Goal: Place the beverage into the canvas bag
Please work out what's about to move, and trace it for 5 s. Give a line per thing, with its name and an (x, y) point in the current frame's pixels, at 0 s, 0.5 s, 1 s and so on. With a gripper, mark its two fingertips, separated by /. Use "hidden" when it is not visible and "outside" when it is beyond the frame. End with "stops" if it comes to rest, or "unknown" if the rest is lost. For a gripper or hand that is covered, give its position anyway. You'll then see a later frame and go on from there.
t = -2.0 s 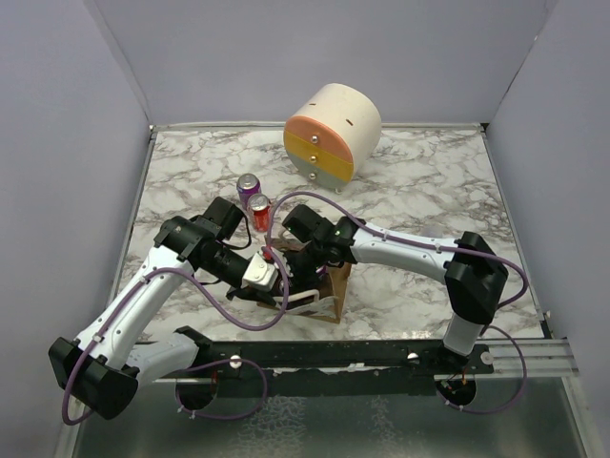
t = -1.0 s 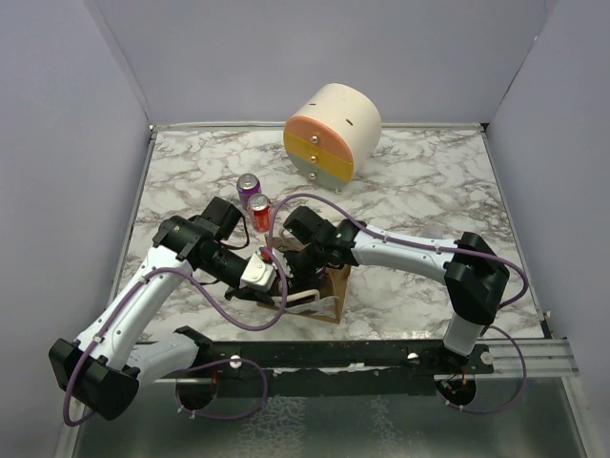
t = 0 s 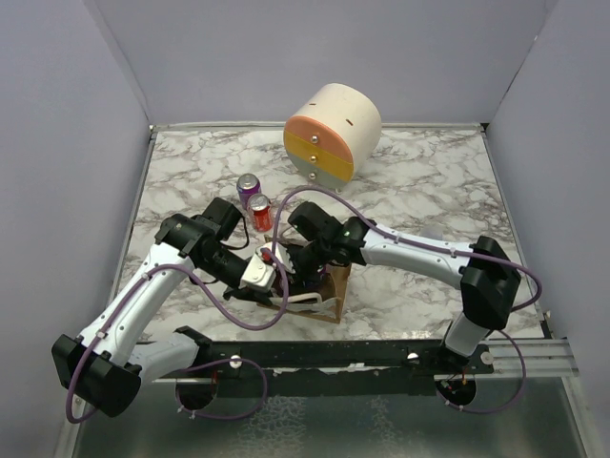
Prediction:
red soda can: (260, 213) (260, 213) (260, 213) (260, 213) (260, 213) (261, 214) (263, 214) (255, 218) (250, 217) (270, 249) (301, 259)
robot's left gripper: (274, 301)/(273, 304) (272, 300)/(270, 303) (268, 285)/(264, 299) (240, 211)/(253, 233) (228, 195)/(254, 207) (248, 200)/(275, 212) (254, 201)/(272, 211) (246, 202)/(264, 217) (239, 192)/(254, 215) (266, 229)/(269, 256) (308, 240)/(302, 266)
robot's right gripper: (290, 305)/(280, 275) (288, 293)/(280, 261) (301, 271)/(295, 236) (321, 264)/(313, 227) (339, 246)/(337, 208) (337, 245)/(335, 208) (339, 257)/(339, 222) (327, 266)/(334, 236) (328, 266)/(340, 236) (337, 267)/(347, 235) (344, 266)/(351, 240)

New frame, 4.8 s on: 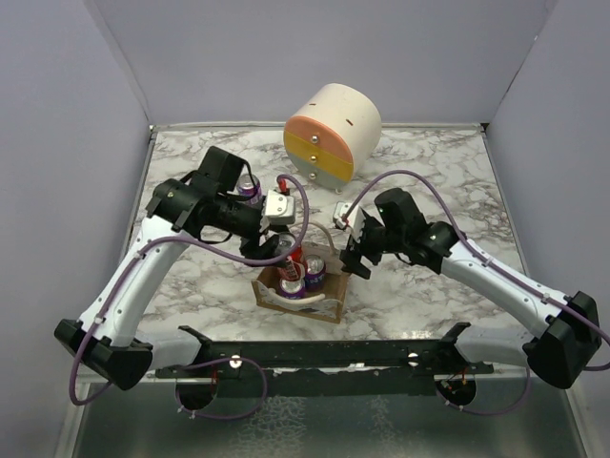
red soda can: (289, 258) (321, 262) (327, 264) (332, 265) (336, 266) (336, 267) (336, 268) (336, 270) (335, 273) stops
robot's left gripper: (291, 236)/(288, 263) (325, 243)/(316, 268) (333, 249)/(323, 273) (338, 247)/(327, 272) (342, 251)/(330, 275) (339, 250)/(328, 274) (342, 252)/(331, 275) (343, 256)/(333, 278) (343, 257)/(333, 280) stops
robot's right gripper: (343, 267)/(351, 238) (345, 266)/(352, 243) (347, 263)/(351, 246) (348, 261)/(352, 246) (349, 259)/(354, 243) (351, 259)/(356, 242) (358, 253)/(364, 235) (360, 256)/(366, 237) (364, 259)/(371, 238) stops

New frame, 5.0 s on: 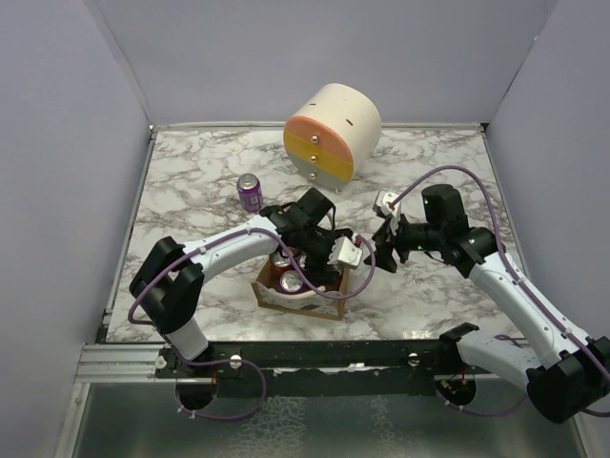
purple soda can: (250, 192) (250, 192) (250, 192) (250, 192) (250, 192) (250, 192) (250, 192) (251, 193) (254, 188) (261, 175) (276, 215)
robot's left gripper: (342, 257)/(333, 283) (341, 253)/(331, 284) (344, 241)/(333, 274) (331, 199)/(328, 239) (229, 139)/(260, 163) (226, 166)/(254, 180) (236, 185)/(260, 196) (240, 185)/(261, 195) (242, 185)/(260, 194) (245, 157)/(263, 176) (270, 196)/(275, 226)
robot's right gripper: (365, 260)/(372, 238) (365, 259)/(373, 238) (366, 259)/(373, 237) (369, 253)/(379, 231) (394, 225)/(422, 204) (393, 226)/(419, 204) (392, 229)/(419, 206) (392, 229)/(418, 207) (388, 233)/(411, 209) (370, 254)/(374, 223) (351, 291)/(341, 263)

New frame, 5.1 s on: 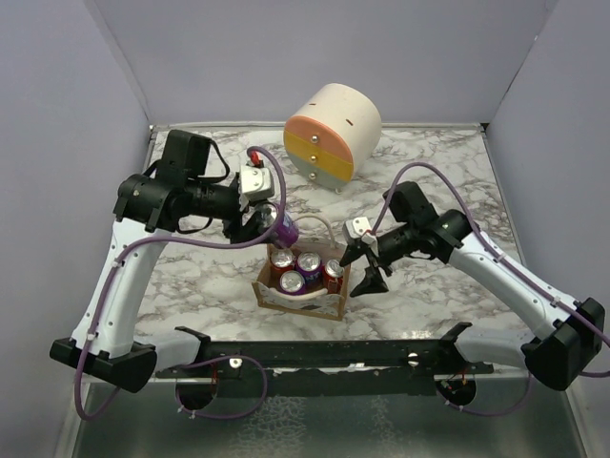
purple soda can: (279, 226) (291, 255) (308, 260) (320, 272) (326, 281) (327, 283) (326, 283) (324, 286) (323, 288) stops
robot's left gripper: (272, 208)/(275, 237) (289, 236)/(285, 265) (309, 243)/(302, 270) (325, 258)/(314, 283) (331, 267)/(318, 292) (333, 270)/(320, 294) (332, 271)/(321, 295) (330, 275)/(320, 299) (328, 278)/(317, 301) (327, 281)/(313, 302) (327, 283)/(312, 303)
robot's right gripper: (349, 293)/(340, 265) (343, 304)/(333, 280) (346, 307)/(339, 289) (348, 306)/(342, 289) (351, 302)/(345, 285) (352, 300)/(347, 282) (352, 298)/(347, 280) (355, 294)/(350, 276) (358, 292)/(353, 273) (360, 291)/(356, 271) (363, 286)/(360, 265)

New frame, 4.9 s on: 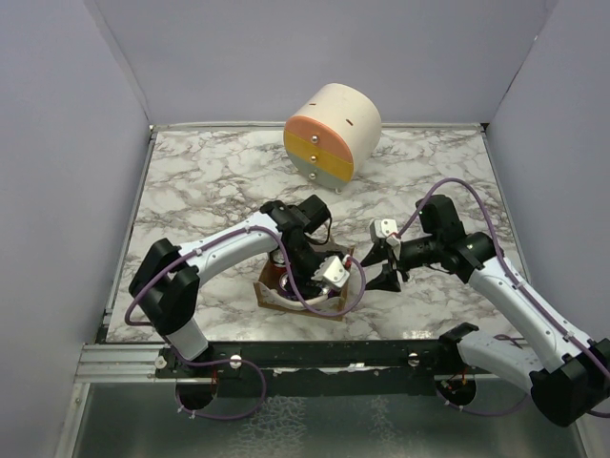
robot's left gripper: (327, 283)/(312, 303) (327, 284)/(312, 304) (327, 284)/(312, 304) (327, 284)/(311, 303) (327, 284)/(311, 304) (326, 284)/(310, 304) (326, 281)/(308, 305) (323, 279)/(305, 304) (315, 251)/(301, 285) (276, 208)/(278, 247) (206, 170)/(236, 196)
robot's right gripper: (363, 287)/(360, 265) (363, 286)/(360, 264) (362, 286)/(360, 264) (363, 286)/(360, 264) (363, 286)/(360, 264) (363, 285)/(361, 263) (363, 285)/(361, 263) (363, 283)/(361, 261) (370, 266)/(375, 239) (384, 238)/(407, 211) (407, 207)/(442, 193)

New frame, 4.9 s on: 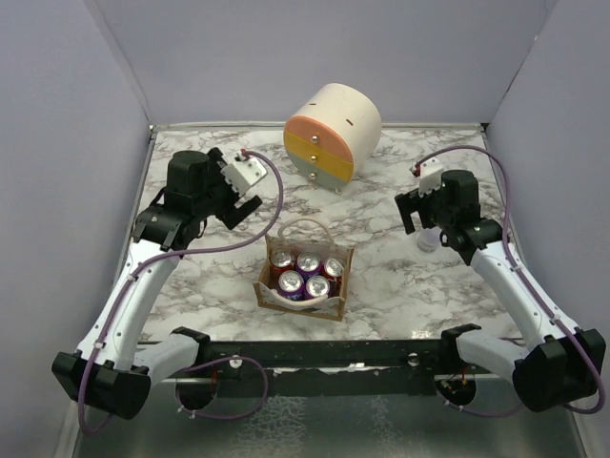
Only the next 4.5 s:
robot's left gripper: (218, 174)/(244, 204) (184, 168)/(221, 183) (172, 162)/(212, 170) (170, 161)/(211, 167) (167, 166)/(208, 171) (166, 168)/(208, 173) stops
robot's right gripper: (403, 214)/(436, 199) (411, 196)/(446, 184) (413, 172)/(452, 163) (423, 176)/(464, 166) (429, 190)/(471, 181) (433, 191)/(476, 181) (434, 192)/(477, 183) stops

